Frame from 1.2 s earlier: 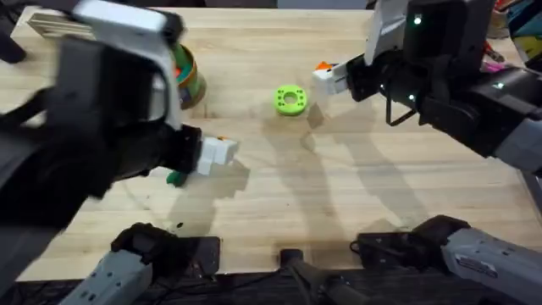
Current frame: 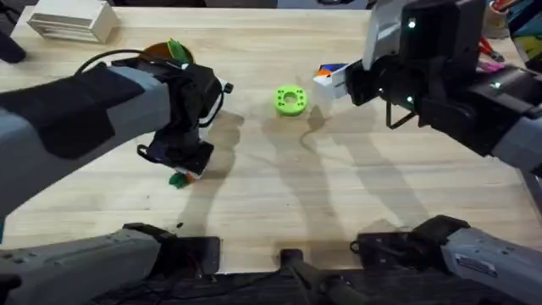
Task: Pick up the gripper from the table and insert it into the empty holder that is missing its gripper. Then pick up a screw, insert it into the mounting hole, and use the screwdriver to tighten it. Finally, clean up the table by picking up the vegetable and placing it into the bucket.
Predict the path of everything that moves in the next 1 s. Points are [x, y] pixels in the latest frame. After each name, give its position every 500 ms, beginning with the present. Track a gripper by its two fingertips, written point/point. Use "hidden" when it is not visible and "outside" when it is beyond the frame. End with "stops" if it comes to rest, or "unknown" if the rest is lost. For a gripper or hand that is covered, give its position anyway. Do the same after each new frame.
toy vegetable with green leaves: [181, 174] [180, 108] [142, 44]
left gripper: [191, 177]/[178, 169] [194, 110]/[176, 103] [152, 41]/[135, 36]

